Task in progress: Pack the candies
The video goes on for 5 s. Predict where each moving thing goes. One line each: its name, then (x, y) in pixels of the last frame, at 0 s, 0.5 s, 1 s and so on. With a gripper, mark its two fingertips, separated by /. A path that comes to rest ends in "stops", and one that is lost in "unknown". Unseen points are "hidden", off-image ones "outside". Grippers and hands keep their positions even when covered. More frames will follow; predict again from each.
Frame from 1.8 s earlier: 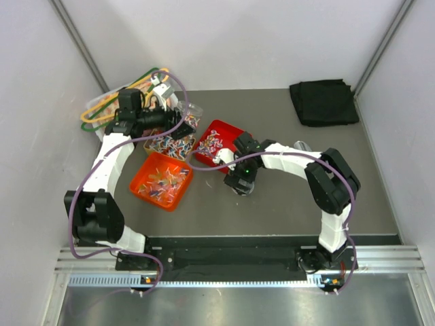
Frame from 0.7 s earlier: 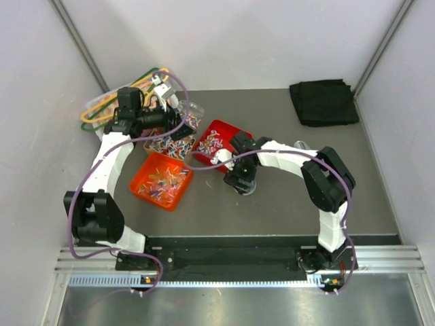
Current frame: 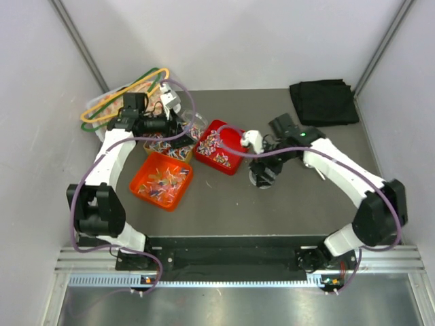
clear jar of candies: (191, 127) (217, 141) (241, 155) (241, 158) (240, 159) (239, 157) (239, 149) (235, 143) (232, 142) (237, 144) (244, 146)
round silver lid: (261, 178) (257, 160) (254, 145) (253, 150) (252, 151) (251, 150) (249, 142) (246, 139) (245, 138) (252, 142) (259, 142)
robot's left gripper: (190, 128)/(197, 141) (229, 140)/(226, 159) (244, 154)/(237, 172) (246, 157)/(239, 174) (248, 157)/(240, 174) (246, 155)/(240, 172) (243, 147)/(239, 165) (237, 141)/(235, 161) (234, 132)/(234, 156) (242, 133)/(241, 158) (247, 131)/(245, 157)
robot's right gripper: (258, 184)/(263, 167) (256, 154)/(260, 135) (253, 153)/(256, 135) (251, 161)/(252, 142) (250, 161)/(252, 142) (248, 160)/(251, 142) (247, 152)/(251, 136) (244, 146)/(249, 133) (241, 139)/(247, 131) (240, 130)/(244, 126) (245, 129)/(250, 122)

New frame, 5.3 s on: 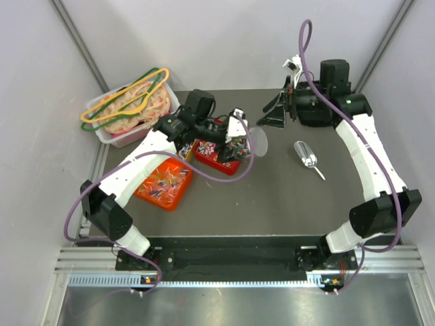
clear jar of candies: (244, 146) (247, 146) (247, 147) (247, 149) (247, 149) (244, 144) (237, 133) (232, 126) (228, 122) (235, 127) (246, 134)
round silver lid: (258, 141) (261, 142) (260, 142) (260, 144) (259, 144) (255, 139) (250, 129) (245, 122) (243, 117) (251, 124) (259, 129)
robot's left gripper: (247, 134)/(245, 159) (251, 138)/(247, 161) (254, 143)/(248, 164) (253, 146)/(247, 165) (253, 147)/(246, 166) (251, 139)/(246, 160) (241, 122)/(243, 147) (235, 113)/(239, 139) (231, 109)/(236, 135) (243, 116)/(247, 143) (246, 120)/(249, 144)
robot's right gripper: (256, 122)/(262, 110) (269, 153)/(271, 126) (265, 158)/(266, 130) (263, 158)/(263, 131) (259, 157)/(259, 133) (255, 150)/(260, 130) (247, 134)/(257, 121) (243, 124)/(253, 119) (240, 117)/(249, 120) (249, 113)/(257, 115) (267, 120)/(278, 103)

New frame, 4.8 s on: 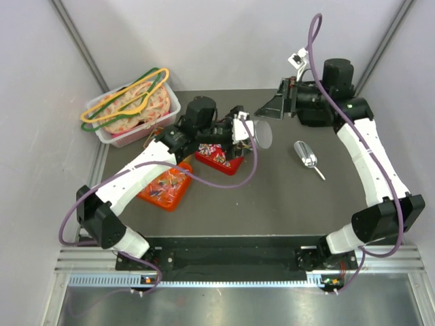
clear jar of candies: (247, 137) (243, 130) (251, 139) (252, 139) (253, 134) (256, 130) (258, 129) (259, 132) (261, 135) stops
round silver lid: (263, 134) (254, 122) (258, 128) (259, 128) (261, 123) (263, 118) (263, 117) (265, 119) (267, 124) stops
robot's left gripper: (250, 125)/(252, 151) (246, 126)/(245, 146) (256, 140)/(248, 152) (259, 139)/(248, 152) (259, 138)/(249, 152) (265, 130)/(254, 145) (266, 131)/(256, 145) (266, 131)/(256, 145) (266, 131)/(257, 144) (267, 137)/(255, 151) (265, 133)/(253, 149)
robot's right gripper: (255, 112)/(265, 107) (276, 138)/(282, 113) (266, 147)/(266, 117) (267, 143)/(266, 112) (265, 139)/(264, 108) (266, 133)/(266, 104) (261, 127)/(262, 103) (256, 121)/(262, 102) (250, 111)/(261, 93) (254, 103)/(270, 86) (269, 115)/(276, 93)

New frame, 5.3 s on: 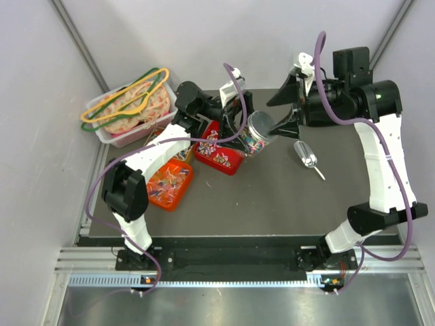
clear jar of candies: (256, 134) (256, 137) (255, 138) (255, 138) (256, 137) (256, 137) (254, 136) (255, 130) (253, 128) (249, 128) (246, 127)
round silver lid: (263, 125) (263, 127) (262, 129) (262, 128) (263, 128) (263, 127) (260, 125) (261, 119) (259, 117) (256, 117) (253, 116)
robot's left gripper: (264, 135)/(251, 150) (264, 137)/(251, 152) (263, 139)/(249, 154) (263, 138)/(249, 154) (264, 137)/(251, 152) (264, 136)/(251, 152) (262, 137)/(249, 150) (261, 132)/(249, 146) (262, 128)/(249, 144) (260, 129)/(247, 145) (258, 128)/(245, 143)
robot's right gripper: (266, 132)/(266, 105) (263, 133)/(261, 106) (262, 137)/(258, 108) (263, 139)/(260, 109) (263, 143)/(260, 115) (264, 144)/(262, 117) (260, 139)/(262, 119) (257, 134)/(262, 115) (256, 142)/(260, 123) (250, 139)/(255, 121) (245, 140)/(252, 119)

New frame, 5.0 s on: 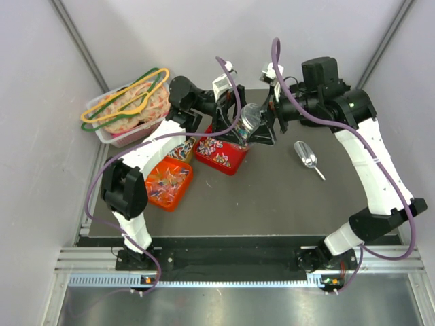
clear jar of candies: (246, 127) (246, 127) (245, 128) (240, 121) (236, 115) (236, 121) (236, 124) stops
round silver lid: (253, 116) (253, 115) (251, 117) (247, 113) (248, 111) (242, 113) (237, 112) (232, 113) stops
robot's left gripper: (258, 128)/(245, 143) (258, 128)/(245, 144) (258, 129)/(245, 145) (248, 119)/(237, 136) (240, 105)/(230, 123) (243, 121)/(233, 138) (245, 124)/(234, 142) stops
robot's right gripper: (245, 140)/(252, 119) (245, 138)/(251, 120) (245, 139)/(251, 121) (240, 136)/(247, 116) (240, 132)/(248, 113) (238, 136)/(244, 117) (237, 135)/(242, 117) (233, 133)/(236, 117) stops

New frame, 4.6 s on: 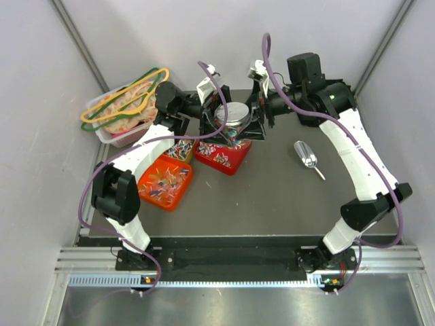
clear jar of candies: (234, 125) (232, 122) (229, 120) (226, 119) (223, 117) (222, 117) (224, 120) (227, 119) (235, 113) (252, 141) (252, 169)
round silver lid: (232, 113) (229, 111) (225, 109) (220, 108) (218, 107) (219, 107) (222, 110) (227, 108) (237, 100) (252, 130) (251, 160)
robot's left gripper: (245, 125)/(233, 143) (243, 123)/(232, 142) (240, 121)/(230, 139) (237, 120)/(227, 138) (237, 118)/(227, 137) (228, 108)/(221, 126) (228, 117)/(225, 137) (225, 119)/(228, 138) (219, 115)/(225, 134) (200, 107)/(212, 123) (179, 95)/(195, 108)
robot's right gripper: (234, 138)/(236, 117) (229, 132)/(233, 113) (221, 130)/(229, 111) (214, 126)/(225, 109) (214, 125)/(225, 108) (213, 120)/(225, 101) (217, 128)/(227, 109) (222, 127)/(233, 109) (231, 118)/(242, 100) (250, 147)/(261, 128) (250, 178)/(258, 160)

